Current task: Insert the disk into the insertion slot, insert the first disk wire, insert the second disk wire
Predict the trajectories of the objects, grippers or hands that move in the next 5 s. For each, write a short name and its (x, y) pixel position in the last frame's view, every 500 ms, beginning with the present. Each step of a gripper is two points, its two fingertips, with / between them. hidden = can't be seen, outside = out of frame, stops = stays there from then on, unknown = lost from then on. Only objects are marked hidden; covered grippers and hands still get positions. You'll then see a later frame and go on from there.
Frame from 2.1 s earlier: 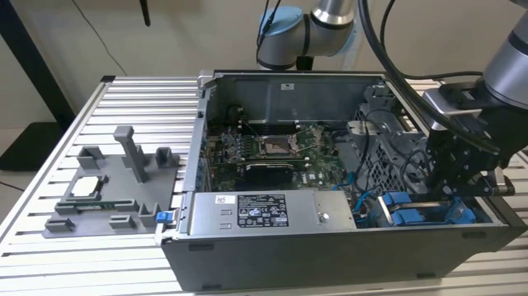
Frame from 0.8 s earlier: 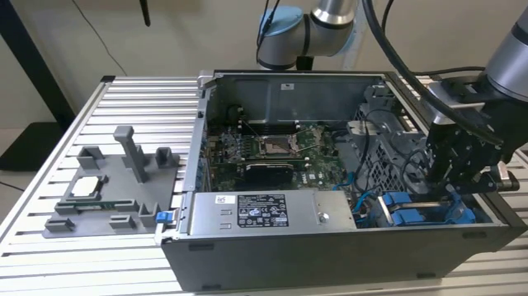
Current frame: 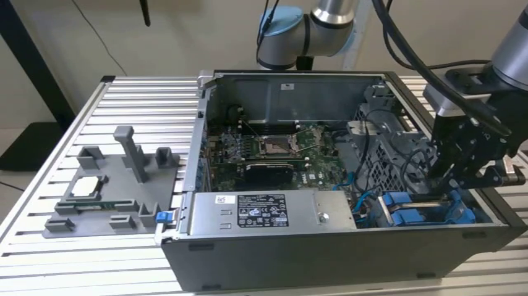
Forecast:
gripper: (429, 154)/(460, 203) (429, 154)/(460, 202) (429, 153)/(460, 202) (431, 151)/(462, 200) (435, 145)/(468, 194) (440, 138)/(474, 187) (441, 134)/(476, 183) (443, 132)/(478, 179) (449, 128)/(484, 175) (454, 127)/(490, 174) (453, 129)/(489, 176)

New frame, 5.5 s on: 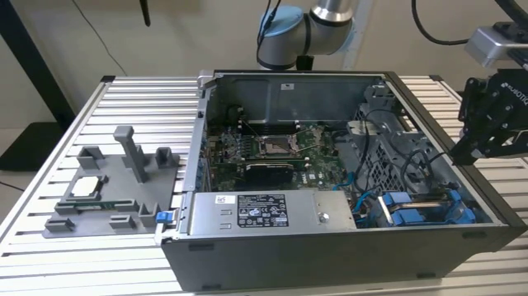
black disk wire: (431, 160) (431, 160) (431, 160) (429, 159) (424, 158) (418, 157) (412, 157) (408, 157) stops
gripper: (455, 142)/(474, 170) (458, 158)/(458, 158) (458, 158)/(458, 158) (457, 158)/(457, 158) (449, 159)/(449, 159) (439, 159)/(439, 159) (431, 157)/(431, 157) (422, 158)/(422, 158) (422, 161)/(422, 161) (425, 167)/(425, 167) (425, 169)/(425, 169)

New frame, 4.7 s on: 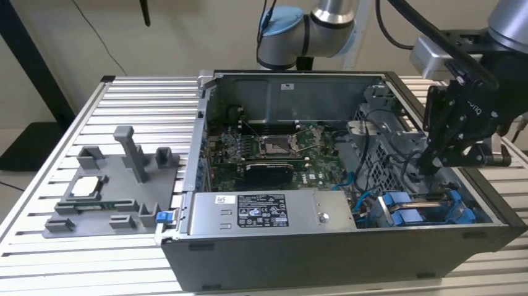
black disk wire: (409, 159) (408, 160) (407, 162) (407, 164) (407, 166) (408, 167) stops
gripper: (425, 168)/(425, 168) (425, 170)/(425, 170) (424, 173)/(424, 173) (422, 178)/(422, 178) (423, 180)/(423, 180) (423, 182)/(423, 182) (423, 184)/(423, 184) (425, 186)/(425, 186) stops

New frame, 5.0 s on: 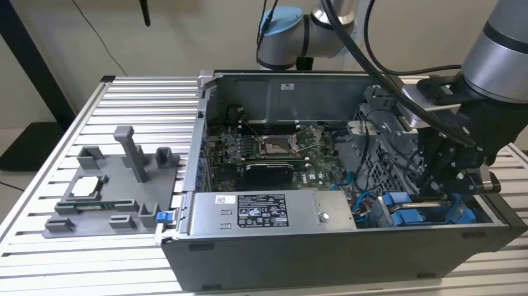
gripper: (425, 189)/(425, 189) (425, 189)/(425, 189) (424, 191)/(424, 191) (421, 177)/(433, 197) (418, 154)/(450, 204) (418, 154)/(450, 204) (418, 153)/(449, 203) (427, 179)/(427, 179) (428, 182)/(428, 182) (431, 187)/(431, 187) (432, 189)/(432, 189)

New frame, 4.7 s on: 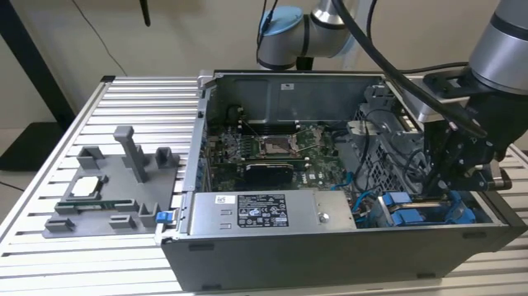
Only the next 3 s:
gripper: (432, 188)/(432, 188) (430, 190)/(430, 190) (429, 191)/(429, 191) (429, 193)/(429, 193) (419, 161)/(452, 209) (424, 152)/(458, 200) (431, 141)/(468, 189)

